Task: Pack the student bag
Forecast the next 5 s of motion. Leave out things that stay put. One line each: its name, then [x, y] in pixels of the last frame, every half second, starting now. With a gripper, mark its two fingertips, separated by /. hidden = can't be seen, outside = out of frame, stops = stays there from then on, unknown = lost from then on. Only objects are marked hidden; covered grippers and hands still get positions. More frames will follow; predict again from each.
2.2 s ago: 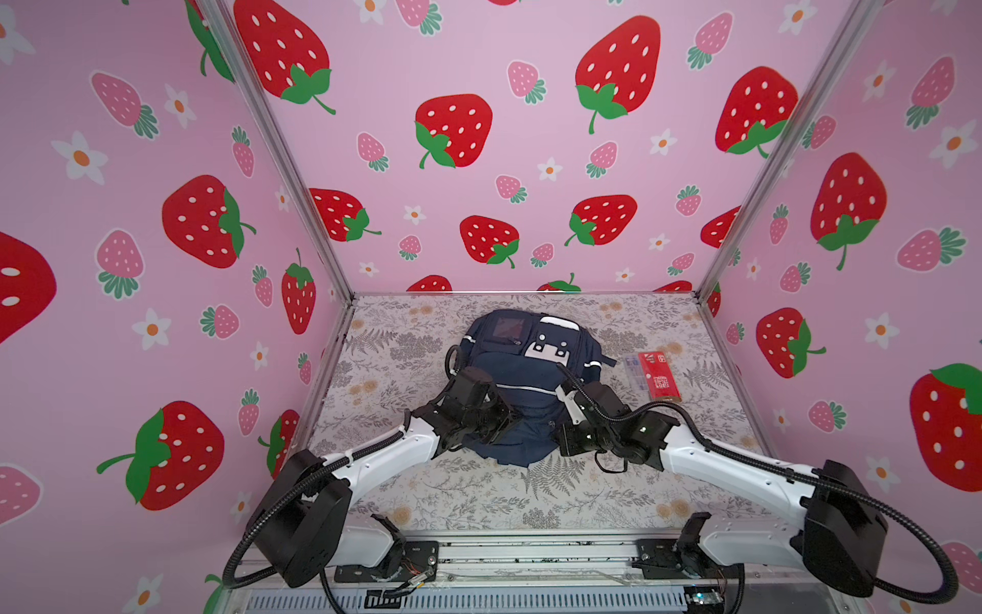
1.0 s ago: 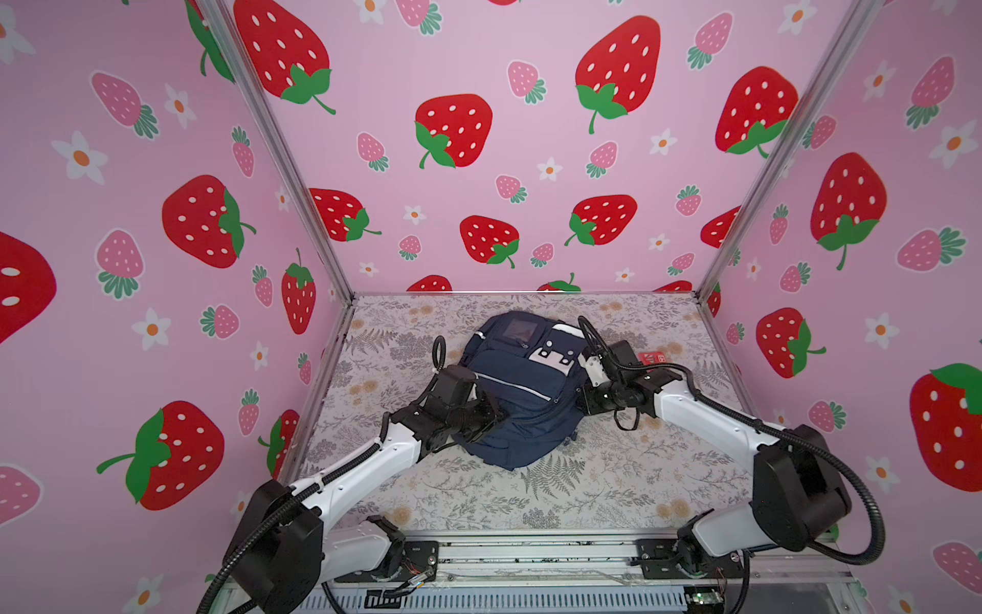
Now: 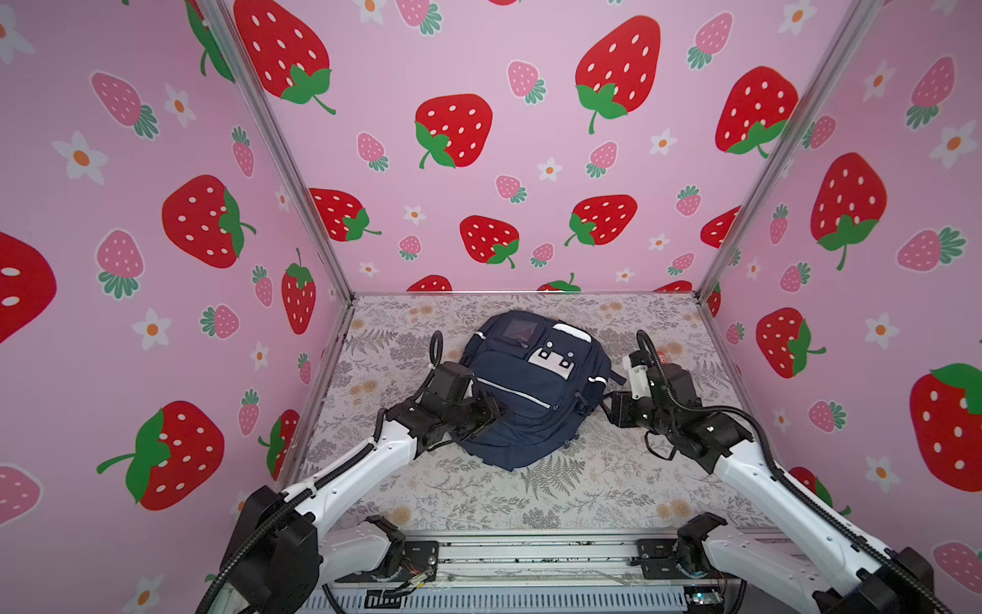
robot's left gripper: [493, 418]/[507, 408] [477, 402]/[494, 388] [483, 408]/[497, 393] [488, 404]/[497, 394] [490, 401]/[496, 393] [493, 392]/[494, 391] stops
robot's right gripper: [598, 400]/[614, 401] [570, 398]/[589, 398] [557, 398]/[573, 397] [554, 398]/[569, 396] [555, 400]/[569, 397] [555, 400]/[569, 397] [551, 402]/[562, 400] [547, 416]/[556, 412] [543, 420]/[548, 418] stops

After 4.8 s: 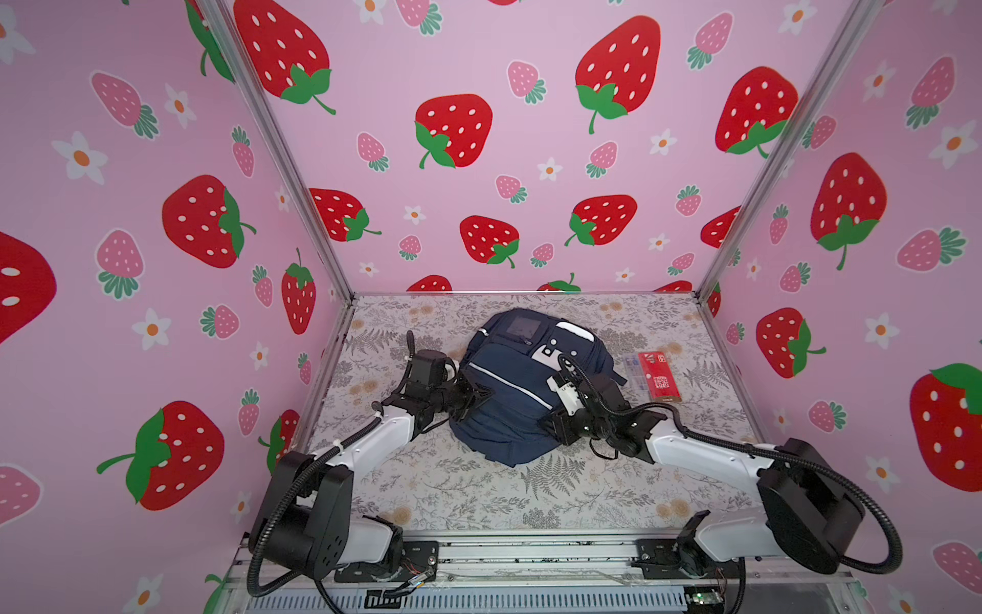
robot's left gripper: [491, 392]/[492, 391] [491, 393]/[492, 392] [491, 392]/[491, 391] [490, 393]/[491, 392] [490, 395]/[490, 394] [488, 390]/[496, 383] [455, 377]/[473, 373] [461, 371]/[475, 362] [470, 377]/[483, 367] [482, 369]/[483, 368] [482, 368]/[482, 367]
robot's right gripper: [540, 422]/[550, 417] [543, 424]/[547, 422] [548, 424]/[549, 423] [545, 428]/[546, 428] [514, 424]/[515, 423] [517, 419]/[518, 418] [529, 419]/[530, 418] [534, 422]/[535, 422] [536, 424]/[537, 423] [533, 424]/[534, 423] [496, 407]/[497, 406]

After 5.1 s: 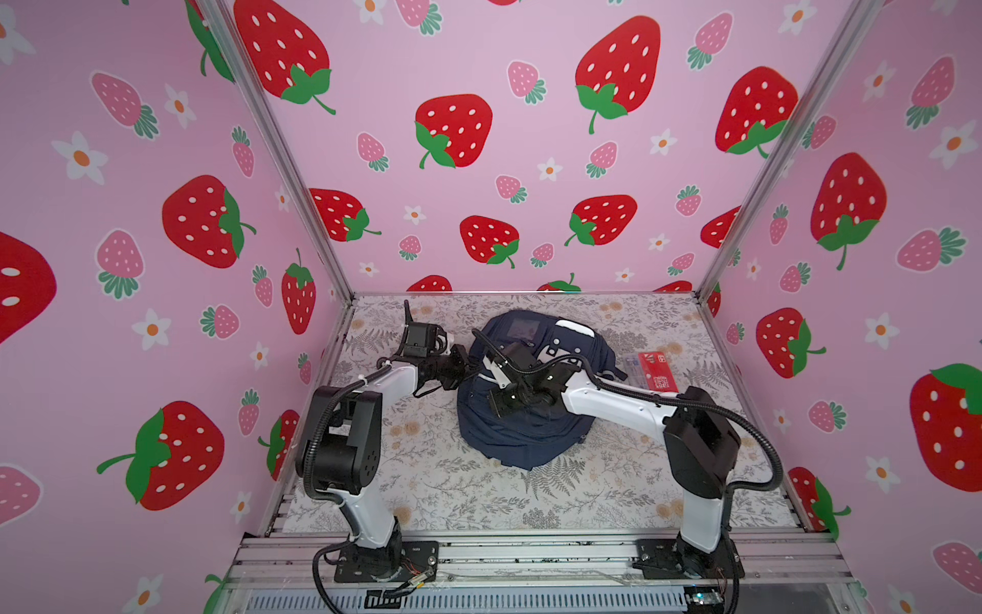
robot's left gripper: [482, 367]/[482, 367] [487, 374]/[490, 371] [488, 384]/[497, 374] [499, 385]/[502, 381] [499, 382]/[500, 381] [494, 375]/[495, 374] [494, 374]/[495, 373] [501, 379]/[501, 378] [502, 384]/[506, 381] [515, 369]/[527, 366] [526, 397]/[540, 402]
robot's right gripper: [492, 402]/[493, 402] [520, 399]/[521, 398] [525, 416]/[526, 415] [522, 416]/[523, 415] [503, 414]/[504, 414] [490, 408]/[491, 408] [487, 409]/[488, 409] [484, 412]/[495, 411] [517, 404]/[537, 402] [578, 393]/[618, 400] [632, 399]/[670, 414]

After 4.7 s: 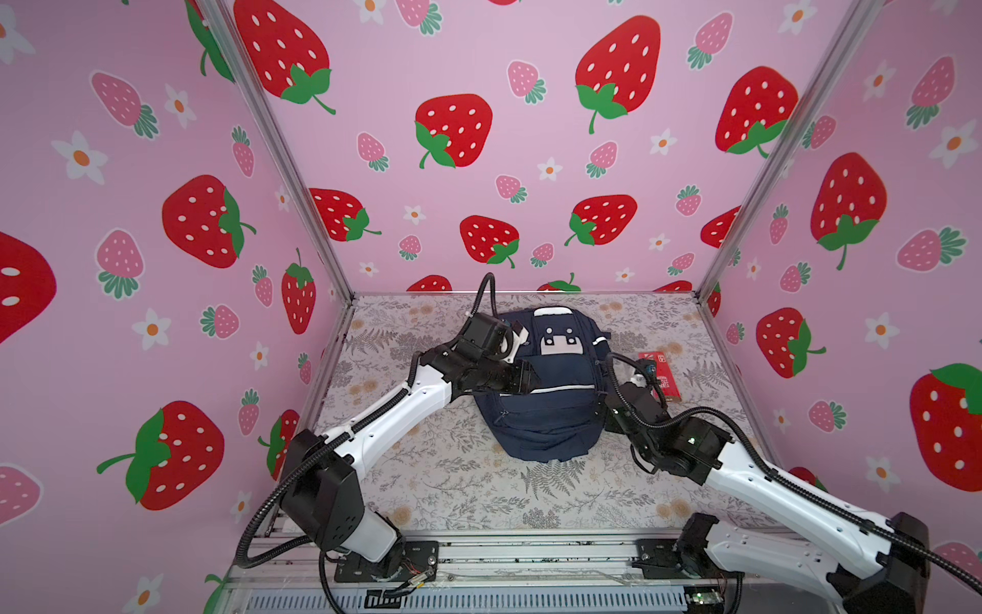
clear plastic case: [635, 370] [635, 370] [635, 370] hidden hidden [591, 345] [532, 377] [518, 387] [516, 388] [514, 386] [509, 375]
robot's left gripper: [526, 381]/[541, 382] [516, 390]/[529, 395] [500, 380]/[514, 384] [490, 383]/[501, 382] [492, 391]/[506, 388] [496, 372]/[509, 367] [505, 367]/[515, 358] [501, 371]/[511, 361] [503, 373]/[508, 367] [501, 372]/[504, 368] [488, 360]/[489, 356]
robot's right gripper: [599, 395]/[640, 405] [646, 391]/[676, 405] [630, 375]/[652, 381] [629, 380]/[644, 383] [630, 378]/[643, 381] [588, 366]/[603, 365] [532, 404]/[545, 395] [525, 410]/[538, 400] [522, 408]/[534, 398] [522, 406]/[540, 394] [550, 369]/[567, 371]

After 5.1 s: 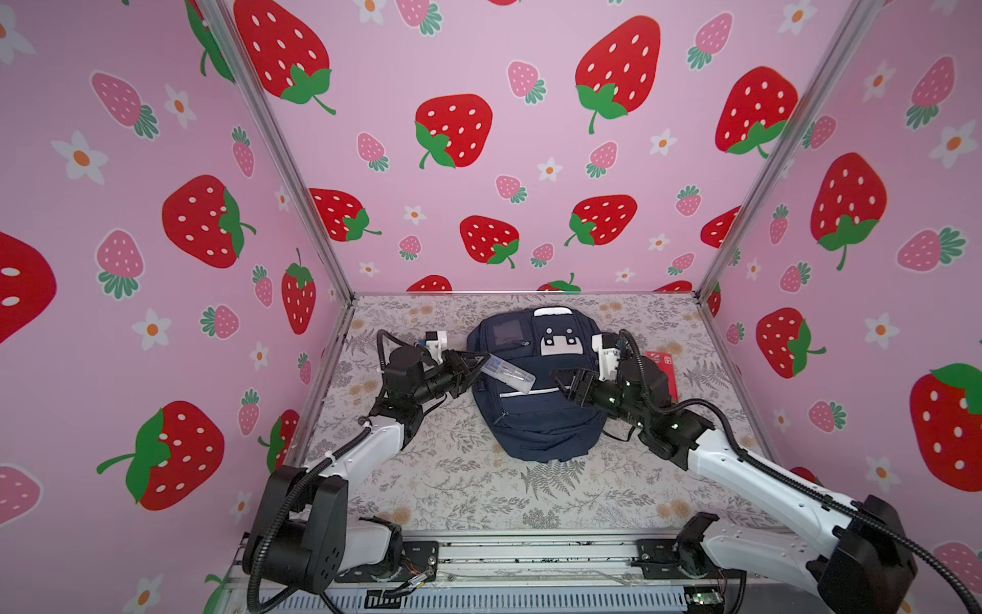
clear plastic case: [508, 373] [509, 370] [510, 367] [515, 366] [520, 365] [578, 368] [612, 390] [608, 398] [584, 404] [549, 400] [537, 391]
robot's left gripper: [486, 359]/[487, 355] [485, 352]/[485, 348] [488, 352]/[488, 349] [490, 352]/[491, 348] [487, 367]/[492, 353] [500, 359]/[518, 356] [529, 404]/[546, 419] [533, 397]/[534, 398] [530, 378]/[531, 379] [527, 387]/[528, 388] [523, 387]/[524, 388]
robot's right gripper: [550, 374]/[563, 378] [538, 375]/[542, 381] [534, 373]/[536, 379] [533, 375]/[534, 378] [542, 373]/[543, 375] [596, 376]/[598, 378] [628, 398]/[631, 401] [629, 406]/[632, 409] [602, 414]/[605, 415] [556, 396]/[561, 399] [554, 381]/[565, 387]

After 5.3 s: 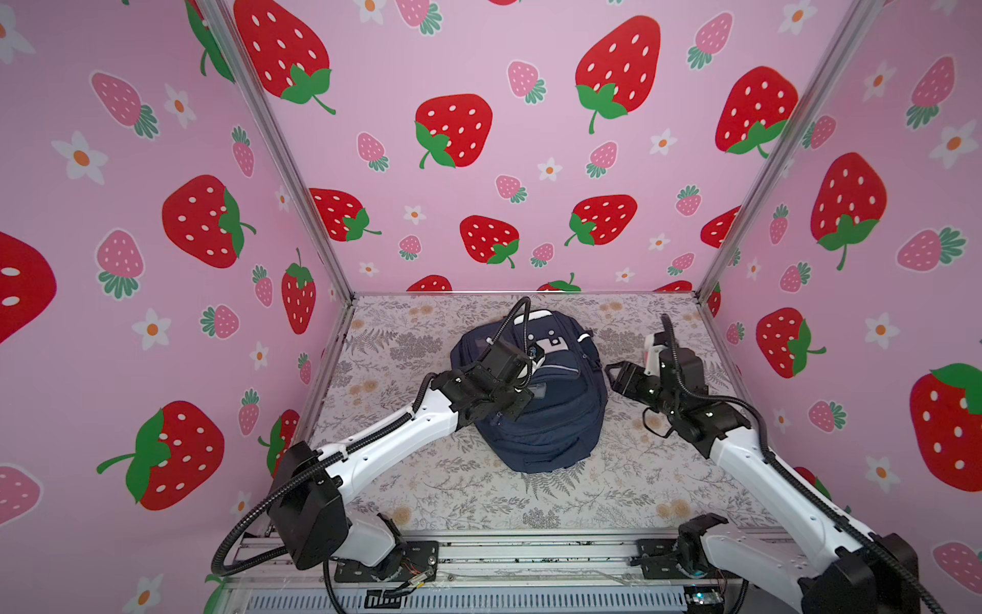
flat red box: hidden hidden hidden hidden [571, 357] [531, 378] [511, 390] [509, 387] [511, 381] [507, 377] [502, 373]
robot's left gripper: [520, 389]/[521, 390] [512, 394]/[513, 395] [511, 394]/[512, 395] [496, 381]/[513, 389] [485, 351]/[503, 348] [493, 363]/[502, 352] [492, 373]/[500, 360] [498, 365]/[499, 363] [493, 356]/[493, 356] [471, 358]/[471, 358] [462, 350]/[462, 350]
robot's right gripper: [609, 368]/[627, 377] [638, 384]/[654, 390] [644, 381]/[649, 383] [628, 365]/[629, 365] [580, 376]/[580, 376] [546, 404]/[546, 404] [530, 413]/[530, 413] [523, 416]/[523, 416] [521, 411]/[542, 398] [541, 394]/[562, 393] [528, 390]/[537, 397]

